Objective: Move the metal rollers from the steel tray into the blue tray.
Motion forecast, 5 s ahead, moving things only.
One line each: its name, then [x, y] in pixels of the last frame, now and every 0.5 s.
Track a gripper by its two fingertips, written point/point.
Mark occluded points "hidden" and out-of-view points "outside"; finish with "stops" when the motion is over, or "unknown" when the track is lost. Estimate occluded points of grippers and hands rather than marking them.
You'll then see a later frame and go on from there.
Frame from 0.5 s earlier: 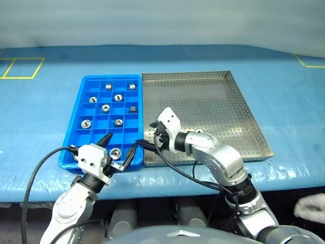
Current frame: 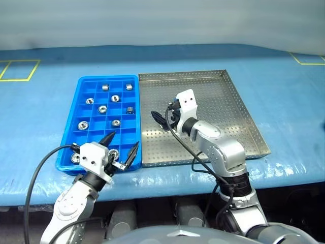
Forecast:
silver metal roller: hidden hidden [154, 110] [141, 107] [129, 119] [123, 127] [126, 128] hidden hidden [80, 149] [90, 145]
silver metal roller: hidden hidden hidden hidden hidden [223, 144] [225, 145] hidden hidden [179, 125] [164, 127]
left gripper: [115, 131]/[139, 142] [112, 134]/[136, 144] [109, 137]/[134, 146] [99, 143]/[125, 149] [89, 152]/[117, 154] [86, 153]/[116, 153] [103, 138]/[130, 144] [123, 126]/[146, 137] [124, 128]/[146, 138] [123, 130]/[145, 140] [117, 134]/[140, 143]
right gripper: [151, 111]/[170, 105] [149, 112]/[164, 106] [147, 113]/[158, 106] [134, 111]/[143, 104] [121, 123]/[130, 115] [112, 127]/[124, 118] [131, 116]/[148, 107] [171, 112]/[187, 106] [174, 123]/[186, 117] [173, 126]/[182, 120] [158, 130]/[168, 122]

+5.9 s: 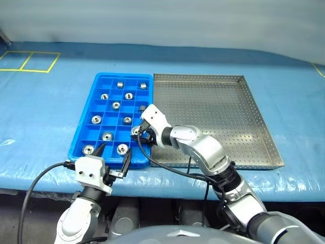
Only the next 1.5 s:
silver metal roller: [136, 131] [130, 135] [122, 137] [117, 138]
left gripper: [105, 142]/[131, 148] [107, 131]/[131, 139] [107, 116]/[130, 127] [107, 110]/[130, 121]
right gripper: [131, 137]/[142, 127] [141, 136]/[156, 123] [158, 132]/[174, 119] [165, 131]/[182, 118]

